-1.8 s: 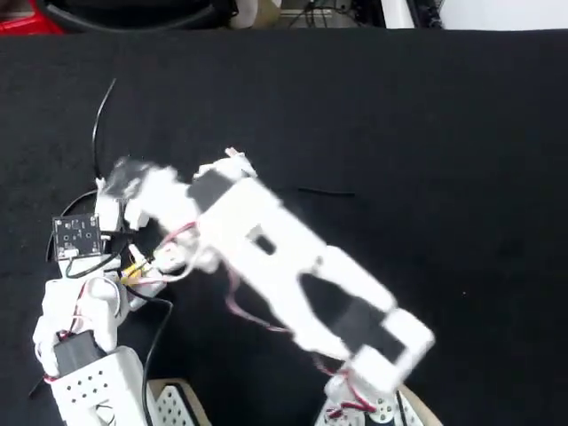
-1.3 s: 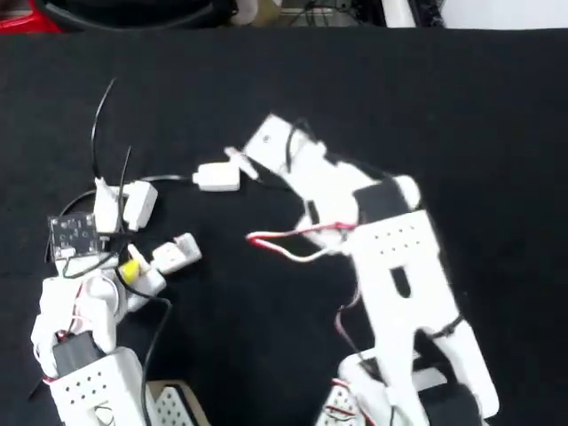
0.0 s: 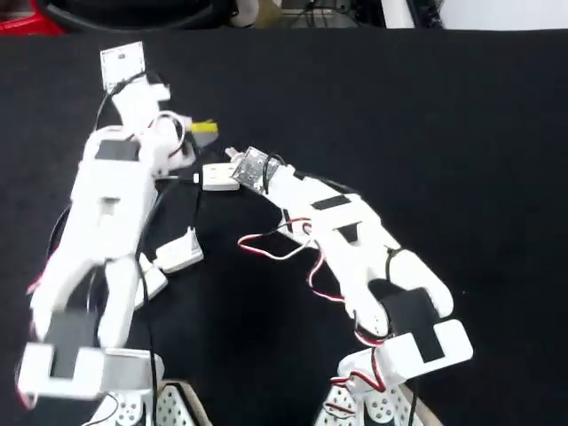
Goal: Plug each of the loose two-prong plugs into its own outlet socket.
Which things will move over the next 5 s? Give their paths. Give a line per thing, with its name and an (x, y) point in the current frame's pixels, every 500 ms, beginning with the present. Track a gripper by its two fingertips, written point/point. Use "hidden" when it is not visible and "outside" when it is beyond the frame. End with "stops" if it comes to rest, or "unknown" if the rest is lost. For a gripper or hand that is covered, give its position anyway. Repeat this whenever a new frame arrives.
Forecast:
white two-prong plug with black cord: (241, 162) (241, 162) (241, 162) (241, 162) hidden hidden hidden (383, 172) (407, 190) (446, 220) (461, 232)
white outlet socket with black cord: (217, 177) (217, 178) (214, 195) (214, 198) (214, 198) (214, 198) (214, 198) (214, 198) (214, 198) (214, 198) hidden
left gripper: (202, 149)/(217, 127) (196, 166)/(209, 158) (186, 185)/(196, 182) (173, 184)/(182, 181) (161, 182)/(169, 179) (156, 181)/(164, 178) (147, 163)/(155, 161) (128, 122)/(139, 119) (145, 129)/(154, 138) (187, 175)/(190, 202) (210, 189)/(210, 223)
right gripper: (282, 216)/(293, 203) (285, 215)/(296, 202) (299, 211)/(311, 199) (269, 195)/(283, 181) (247, 183)/(262, 171) (244, 177)/(255, 166) (261, 170)/(269, 162) (341, 175)/(347, 166) (411, 198)/(417, 188) (450, 227)/(456, 217) (466, 239)/(471, 229)

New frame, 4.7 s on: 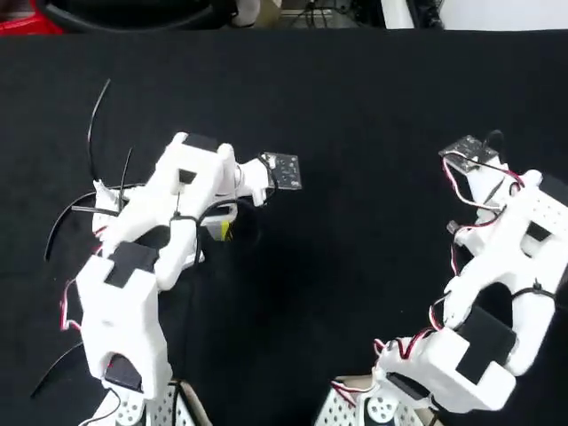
white two-prong plug with black cord: (461, 232) (461, 232) (461, 232) (460, 231) (458, 229) (458, 229) (456, 232) (455, 233) (455, 233) (451, 233) (434, 228)
white outlet socket with black cord: (214, 198) hidden hidden hidden hidden hidden hidden hidden hidden hidden (281, 253)
left gripper: (204, 193)/(204, 227) (214, 187)/(214, 221) (223, 180)/(225, 214) (208, 178)/(210, 204) (191, 181)/(193, 193) (204, 186)/(205, 193) (243, 206)/(246, 213) (264, 222)/(268, 230) (253, 233)/(257, 241) (234, 242)/(236, 256) (228, 239)/(234, 264)
right gripper: (466, 239)/(471, 229) (466, 239)/(471, 229) (466, 239)/(471, 229) (465, 238)/(470, 228) (463, 237)/(468, 227) (462, 236)/(468, 226) (461, 239)/(466, 229) (460, 241)/(465, 231) (460, 241)/(465, 231) (456, 240)/(461, 230) (439, 235)/(444, 225)

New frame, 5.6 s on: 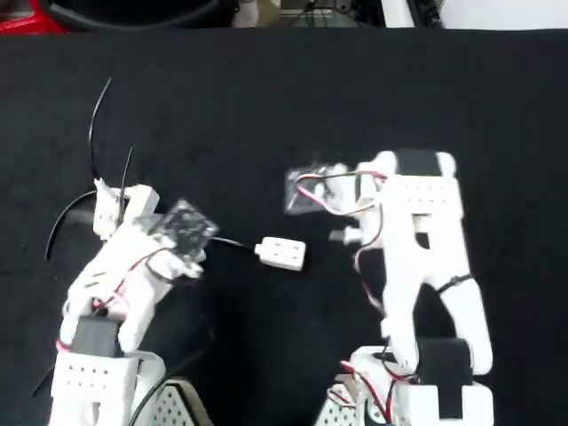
white two-prong plug with black cord: (347, 235) (345, 285) (343, 298) hidden (341, 299) stops
left gripper: (180, 243)/(192, 258) (176, 254)/(184, 264) stops
right gripper: (355, 241)/(356, 230) (356, 266)/(357, 245) (364, 274)/(366, 254) (337, 300)/(356, 288) (355, 294)/(374, 288) (349, 292)/(368, 288) (349, 291)/(368, 288) (353, 290)/(370, 287) (357, 288)/(372, 286) (360, 284)/(374, 282) (361, 278)/(372, 277)

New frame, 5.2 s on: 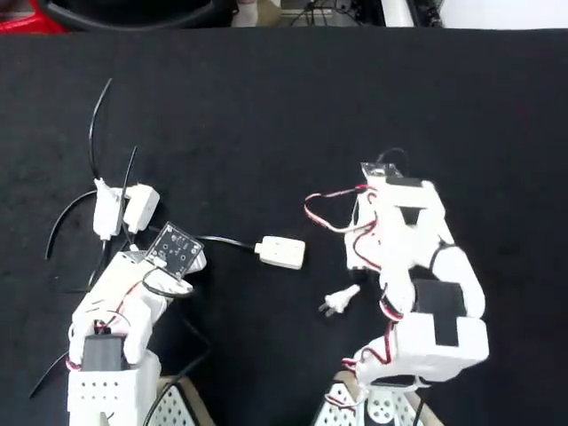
white two-prong plug with black cord: (339, 301) (351, 270) (359, 256) (359, 258) (359, 265) (354, 256) (345, 255) (346, 250) (343, 250) (343, 253) (344, 247)
right gripper: (361, 276)/(372, 276) (356, 233)/(367, 233) (355, 216)/(367, 216) (350, 237)/(371, 237) (342, 251)/(369, 251) (341, 241)/(364, 241) (329, 243)/(354, 241) (329, 233)/(354, 232) (329, 230)/(354, 229) (330, 235)/(354, 233) (333, 232)/(351, 231)

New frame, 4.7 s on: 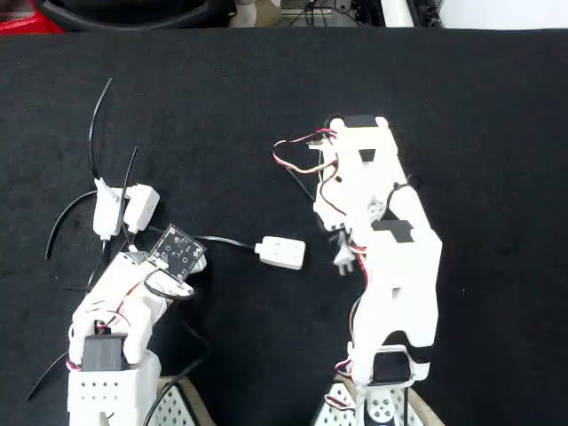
white two-prong plug with black cord: (343, 254) (344, 243) hidden (243, 239) (244, 239) (214, 255) (215, 244) (282, 238) hidden hidden hidden
white socket with inserted plug: (182, 261) (182, 261) (185, 252) (210, 213) (218, 205) stops
left gripper: (175, 259)/(183, 266) (175, 259)/(183, 266) (163, 246)/(179, 256) (128, 205)/(160, 203) (111, 207)/(149, 199) (134, 209)/(174, 200) (174, 220)/(213, 227) (125, 214)/(165, 211) (138, 214)/(176, 214) stops
right gripper: (330, 239)/(353, 237) (335, 227)/(350, 227) (323, 225)/(335, 221) (248, 238)/(261, 231) (231, 239)/(245, 231) (203, 260)/(216, 247) (212, 252)/(220, 237) (274, 247)/(286, 238) (293, 251)/(304, 246) (296, 252)/(308, 248) (297, 253)/(309, 249)

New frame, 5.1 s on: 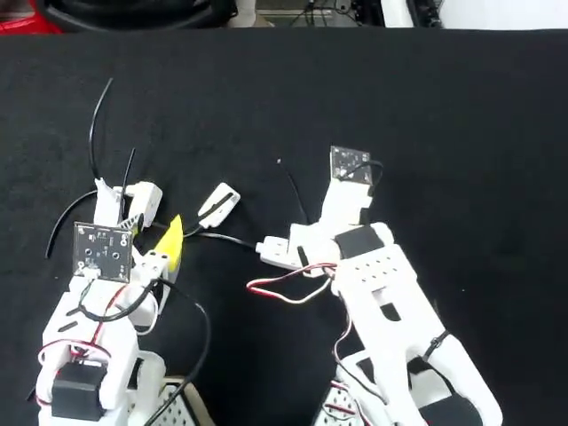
left gripper: (141, 214)/(178, 215) (144, 216)/(180, 217) (123, 218)/(155, 219) (103, 221)/(130, 221) (99, 236)/(122, 237) (118, 264)/(135, 267) stops
right gripper: (297, 253)/(309, 249) (293, 255)/(304, 251) (294, 253)/(308, 248) (295, 251)/(313, 245) (322, 249)/(343, 245) (379, 253)/(401, 251) (391, 266)/(404, 264) stops

